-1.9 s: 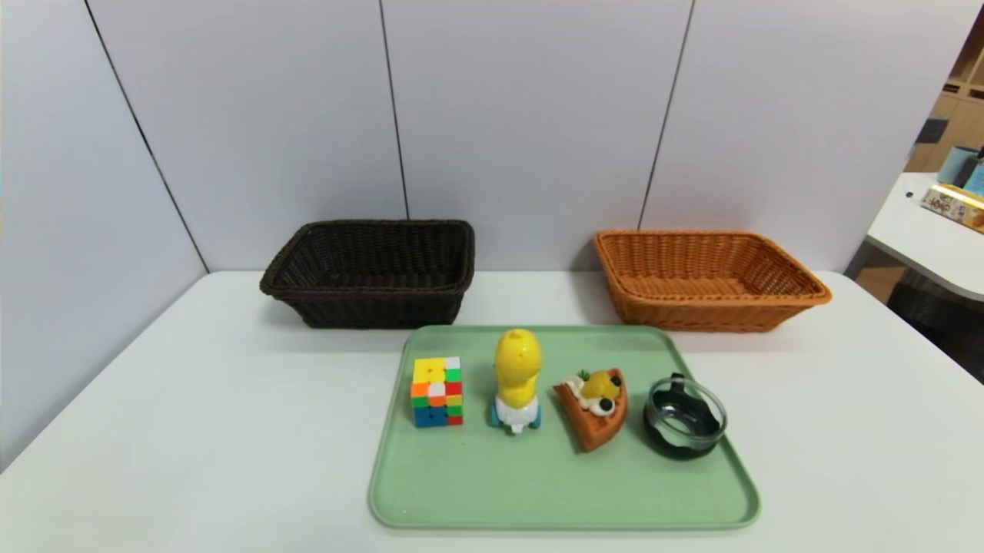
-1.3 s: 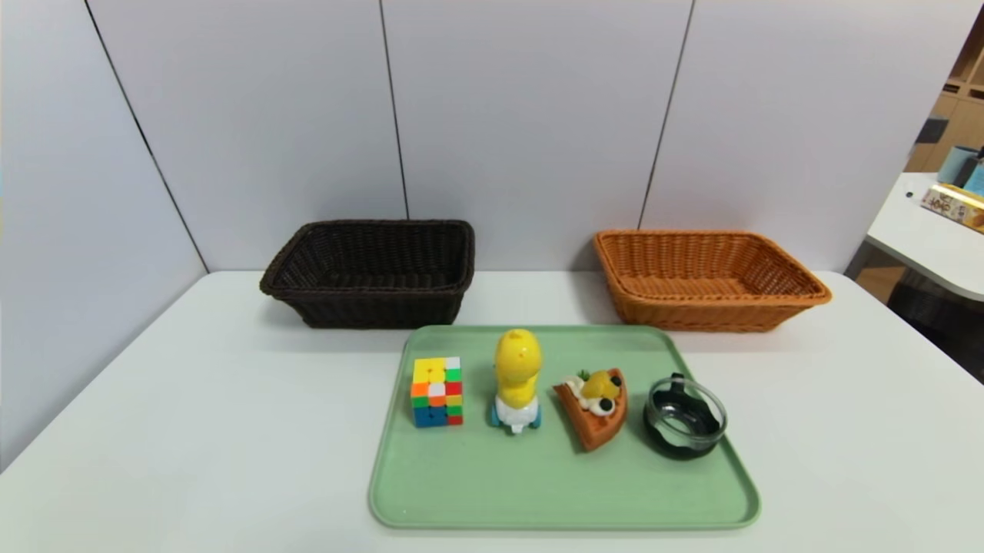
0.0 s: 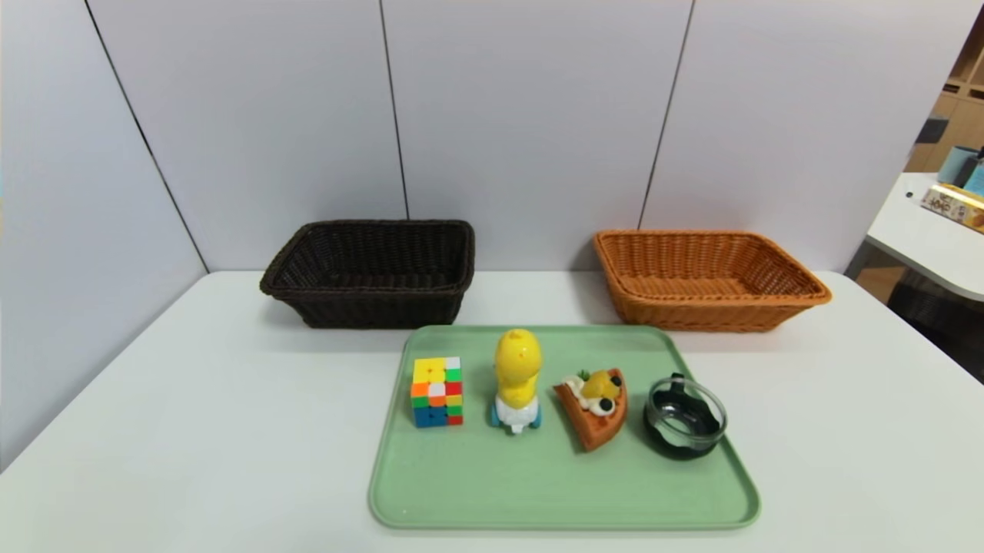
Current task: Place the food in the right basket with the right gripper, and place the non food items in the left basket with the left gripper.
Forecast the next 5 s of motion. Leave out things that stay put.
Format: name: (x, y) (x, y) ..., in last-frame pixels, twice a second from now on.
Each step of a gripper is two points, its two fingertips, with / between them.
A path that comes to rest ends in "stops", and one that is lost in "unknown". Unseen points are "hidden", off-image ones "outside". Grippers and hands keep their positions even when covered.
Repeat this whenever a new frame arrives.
robot's left gripper: outside outside outside/(81, 446) (51, 373)/(155, 371) (108, 327)/(198, 331) (212, 306)/(302, 309) (303, 328)/(395, 333) (348, 334)/(443, 332) (373, 359)/(462, 358) (384, 375)/(469, 375) (393, 383)/(474, 384)
robot's right gripper: outside outside (949, 421)/outside (875, 374)/(961, 379) (819, 337)/(898, 336) (767, 311)/(840, 303) (725, 322)/(794, 305) (716, 321)/(785, 305) (715, 329)/(784, 315) (715, 337)/(784, 322) (717, 346)/(786, 330)

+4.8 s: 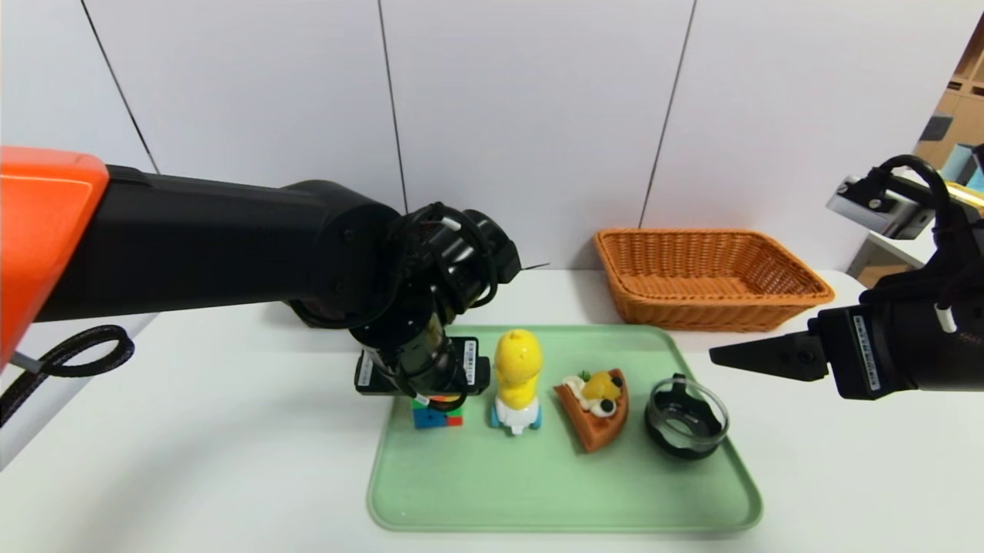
Rubik's cube: (437, 392) (437, 392) (437, 392) (436, 392) (427, 378) (398, 311) (338, 221) (325, 235) (330, 263) (329, 272) (328, 278)
robot's left gripper: (388, 382)/(471, 384) (397, 386)/(477, 387) (402, 384)/(480, 385) (409, 386)/(461, 386) (408, 379)/(452, 378) (371, 288)/(420, 288) (305, 197)/(350, 200) (311, 231)/(348, 232) (307, 256)/(351, 256) (287, 234)/(346, 233) (322, 212)/(399, 209)
robot's right gripper: (716, 343)/(785, 328) (717, 351)/(786, 334) (718, 357)/(787, 340) (720, 364)/(789, 347) (725, 366)/(794, 348) (725, 369)/(795, 353) stops

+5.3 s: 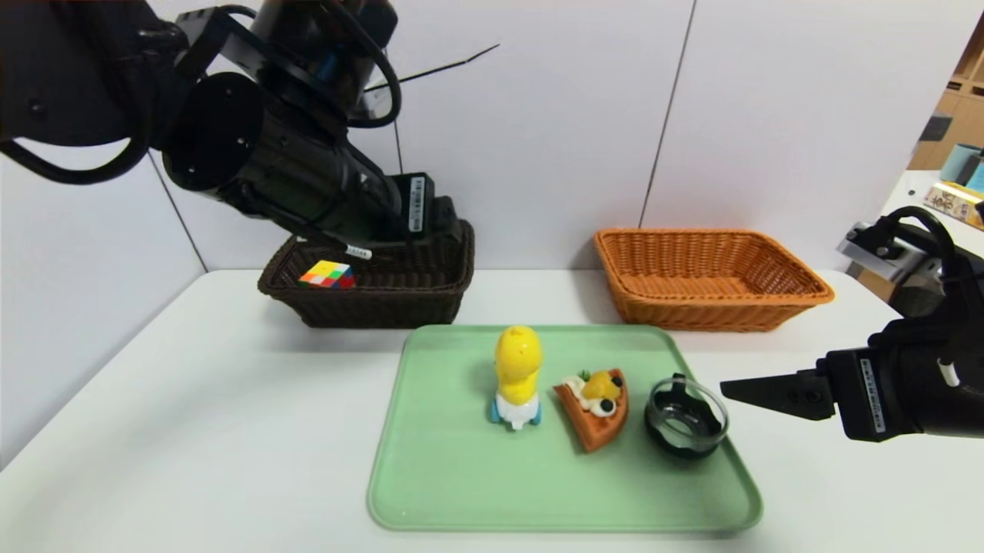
yellow duck toy: (518, 376) (518, 376) (518, 376) (518, 376) (518, 376) (518, 376) (518, 376) (517, 376) (512, 375) (505, 362) (486, 324)
robot's left gripper: (367, 243)/(456, 239) (400, 339)/(496, 358) (443, 374)/(534, 403) (468, 371)/(552, 394) (470, 372)/(549, 395) (471, 375)/(546, 397) (471, 367)/(543, 385) (473, 366)/(543, 383) (492, 367)/(525, 375) (489, 357)/(520, 365) (474, 318)/(508, 327)
robot's right gripper: (726, 377)/(796, 364) (731, 382)/(802, 370) (728, 386)/(798, 372) (726, 390)/(796, 376) (723, 392)/(792, 379) stops

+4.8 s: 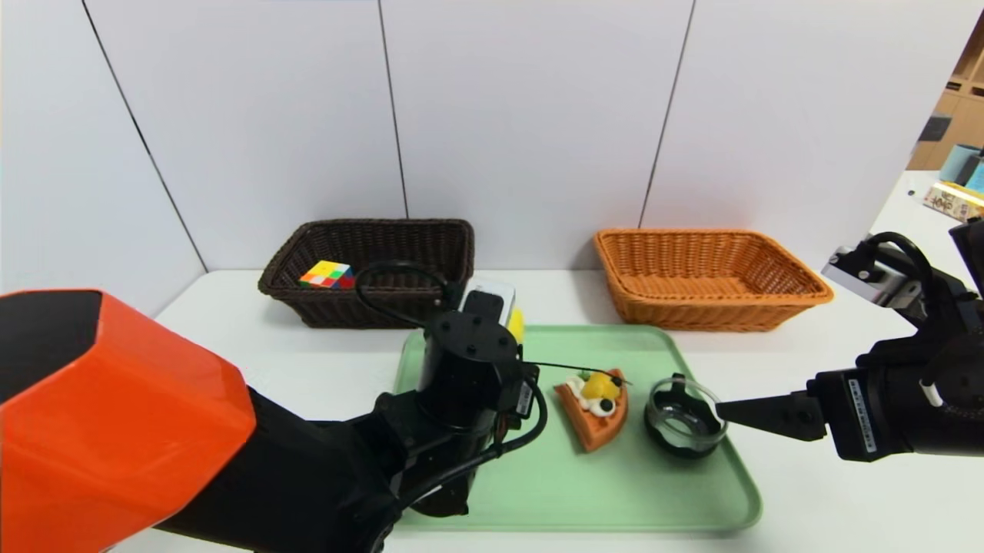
yellow duck toy: (500, 352) (467, 281) (429, 246) (392, 214) (383, 230) (380, 259) (380, 268) (380, 269) (380, 269) hidden (380, 269)
robot's left gripper: (480, 334)/(512, 342) (445, 272)/(482, 280) (373, 222)/(406, 225) (373, 213)/(402, 215) (375, 238)/(401, 240) (368, 249)/(403, 252) (349, 226)/(403, 230) (347, 187)/(418, 194) (407, 211)/(490, 229) (421, 268)/(508, 302) (389, 307)/(476, 356)
robot's right gripper: (720, 398)/(789, 384) (720, 395)/(788, 381) (713, 389)/(780, 375) (713, 391)/(780, 376) (711, 390)/(778, 376) (711, 390)/(779, 376) (713, 389)/(780, 375) (716, 386)/(784, 373) (724, 382)/(792, 370) (705, 352)/(772, 342) (640, 302)/(705, 293)

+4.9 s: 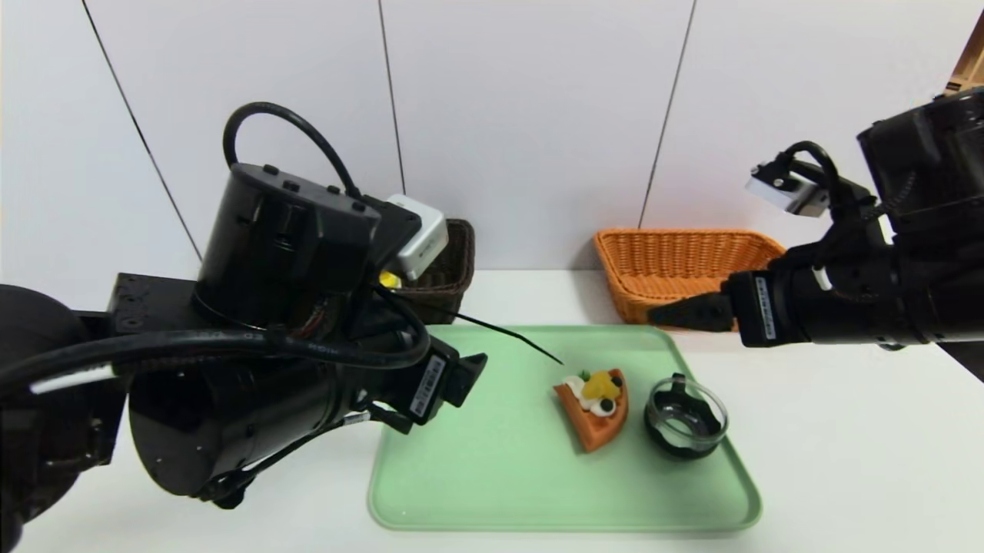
waffle slice with fruit: (593, 407) (593, 407) (593, 407) (593, 407) (593, 407) (593, 407) (593, 407) (593, 407) (594, 408) (596, 401) (597, 385)
robot's left gripper: (392, 307)/(478, 355) (379, 301)/(468, 350) (375, 297)/(464, 345) (367, 293)/(455, 338) (362, 292)/(451, 336) (362, 292)/(452, 336) (359, 290)/(448, 333) stops
robot's right gripper: (650, 305)/(715, 297) (595, 287)/(658, 270) (581, 370)/(627, 327) (566, 393)/(608, 344) (566, 403)/(608, 352) (565, 406)/(613, 358) (568, 407)/(617, 359) (570, 415)/(618, 366) (570, 417)/(617, 370) (578, 405)/(607, 377) (584, 388)/(610, 366)

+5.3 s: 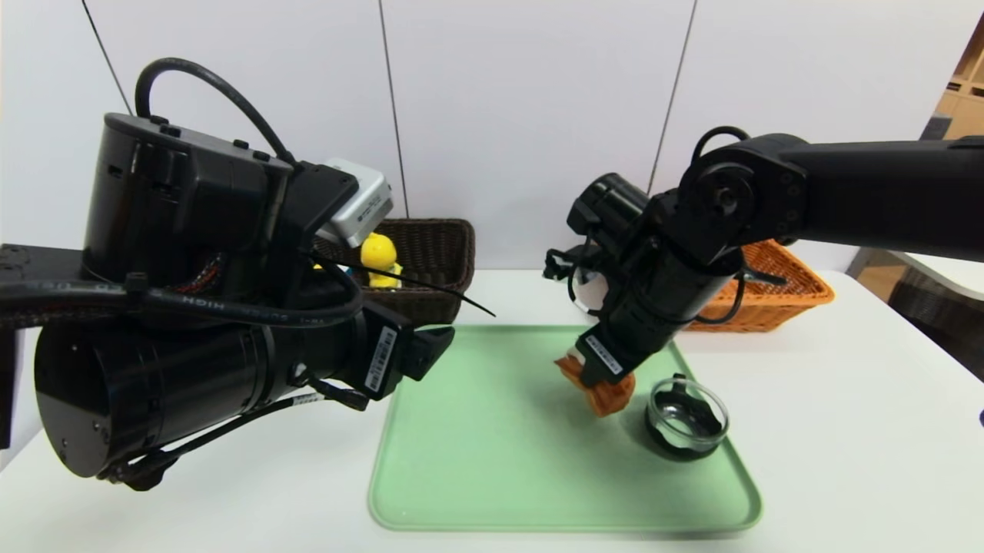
waffle slice with fruit: (598, 376) (616, 329) (634, 281) (653, 244) (675, 249) (685, 266) (673, 273) (658, 276) stops
robot's left gripper: (355, 285)/(446, 327) (353, 282)/(444, 324) (352, 283)/(443, 326) (351, 285)/(442, 327) (348, 283)/(439, 325) (348, 285)/(439, 325) (348, 284)/(439, 325) (348, 283)/(439, 323) (343, 277)/(435, 317) (336, 267)/(430, 306) (344, 249)/(440, 285)
robot's right gripper: (586, 371)/(612, 350) (591, 309)/(621, 294) (612, 258)/(643, 250) (649, 229)/(681, 226) (665, 241)/(696, 240) (674, 254)/(710, 254) (665, 253)/(717, 253) (661, 249)/(719, 249) (661, 227)/(722, 231) (688, 205)/(757, 210) (724, 195)/(803, 203)

